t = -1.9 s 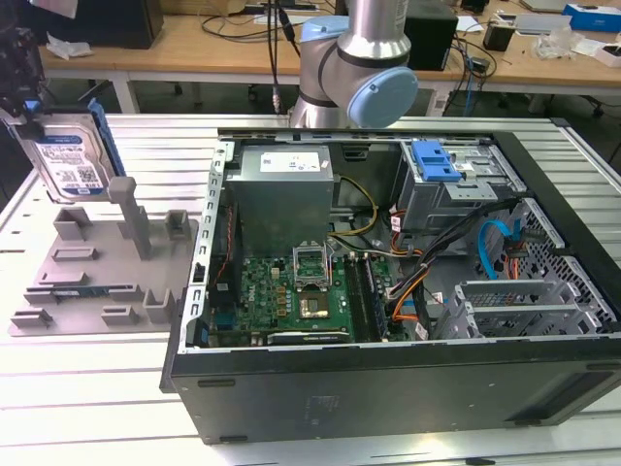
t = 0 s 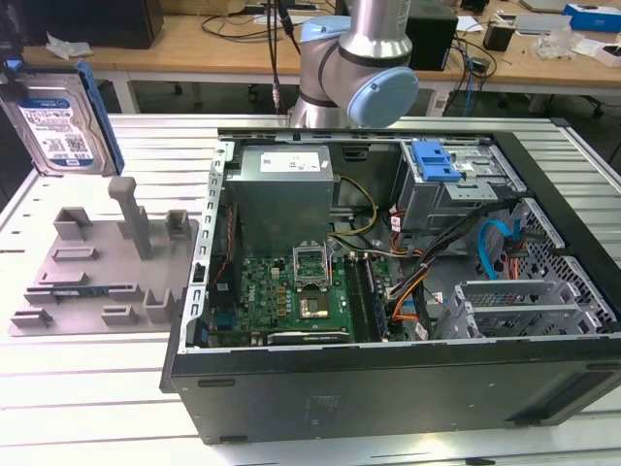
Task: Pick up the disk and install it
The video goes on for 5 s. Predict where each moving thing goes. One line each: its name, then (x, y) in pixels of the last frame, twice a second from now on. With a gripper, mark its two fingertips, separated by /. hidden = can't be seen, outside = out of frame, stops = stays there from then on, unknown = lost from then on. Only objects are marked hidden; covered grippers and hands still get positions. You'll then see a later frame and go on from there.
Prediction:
hard disk in blue caddy: (60, 120) (55, 105) (51, 93) (46, 77) (41, 58) (45, 59) (49, 60) (53, 61) (57, 62) (63, 63) (70, 65)
gripper: (31, 92)/(23, 105) (26, 79)/(17, 91) (20, 63)/(11, 76) (14, 46)/(4, 58) (6, 27)/outside (7, 27)/outside (13, 30)/(3, 42) (19, 31)/(9, 43) (24, 30)/(14, 42) (35, 24)/(24, 37) (44, 24)/(34, 37)

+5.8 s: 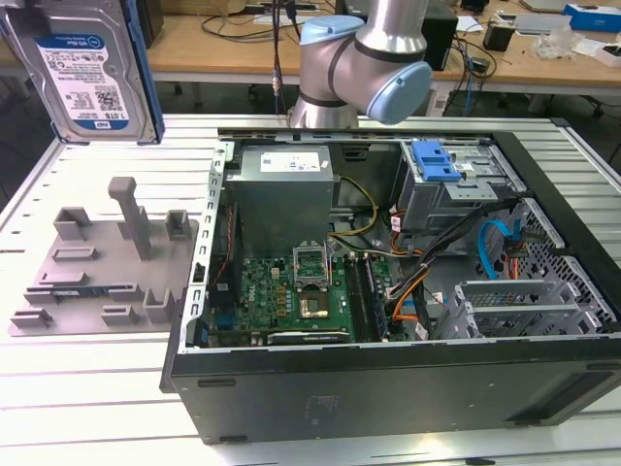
hard disk in blue caddy: (82, 68) (97, 73) (112, 78) (127, 83) (143, 89) (161, 94) (182, 101) (207, 108) (232, 116) (259, 123) (287, 131)
gripper: (57, 29)/(47, 43) (65, 33)/(55, 47) (79, 38)/(70, 52) (99, 43)/(91, 57) (120, 48)/(113, 63) (138, 52)/(132, 68) (162, 59)/(157, 75) (186, 65)/(182, 82) (207, 71)/(204, 88) (240, 79)/(239, 98) (270, 87)/(271, 106)

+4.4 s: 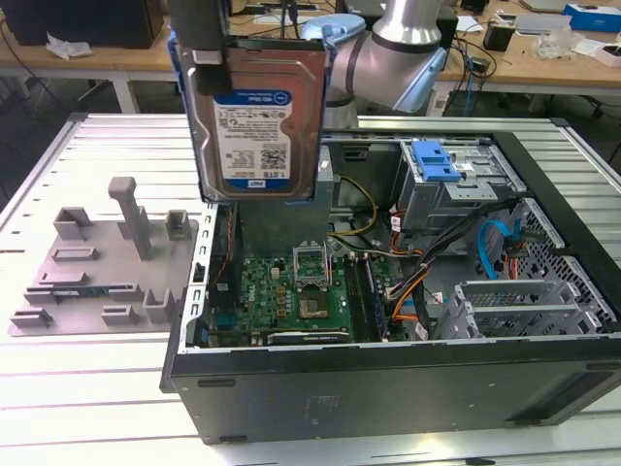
hard disk in blue caddy: (253, 121) (281, 129) (310, 137) (339, 146) (371, 156) (399, 166) (411, 169) (418, 171) (424, 172) (429, 172) (434, 173)
gripper: (234, 78)/(233, 96) (264, 85)/(265, 104) (282, 91)/(284, 110) (308, 99)/(312, 119) (340, 108)/(345, 130) (373, 119)/(380, 141) (389, 123)/(398, 146) stops

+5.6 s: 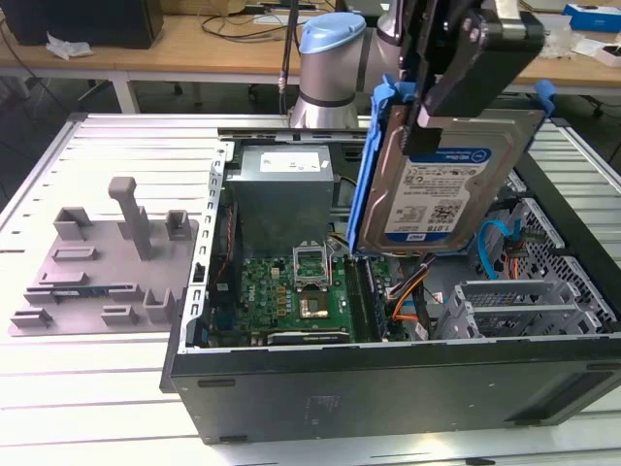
hard disk in blue caddy: (441, 174) (459, 178) (482, 184) (505, 188) (530, 192) (542, 195) (554, 199) (564, 203) (573, 207) (580, 210) (584, 211)
gripper: (412, 124)/(422, 147) (432, 129)/(444, 152) (456, 136)/(469, 160) (481, 139)/(495, 164) (504, 141)/(520, 167) (517, 145)/(534, 171) (526, 149)/(543, 175) (538, 154)/(555, 180) (544, 158)/(561, 183) (553, 161)/(570, 186) (558, 162)/(573, 188)

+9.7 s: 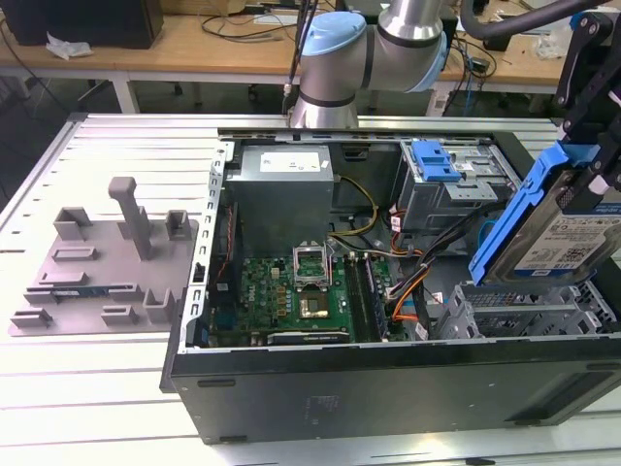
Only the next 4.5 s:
hard disk in blue caddy: (585, 217) (585, 220) (585, 221) (584, 223) (582, 229) (579, 235) (576, 241) (574, 245) (572, 246) (570, 248)
gripper: (558, 172)/(574, 197) (559, 173)/(575, 199) (559, 175)/(575, 201) (558, 177)/(574, 202) (557, 178)/(573, 204) (554, 192)/(570, 218) (550, 198)/(566, 224) (548, 199)/(564, 225) (546, 200)/(562, 225) (542, 205)/(558, 230)

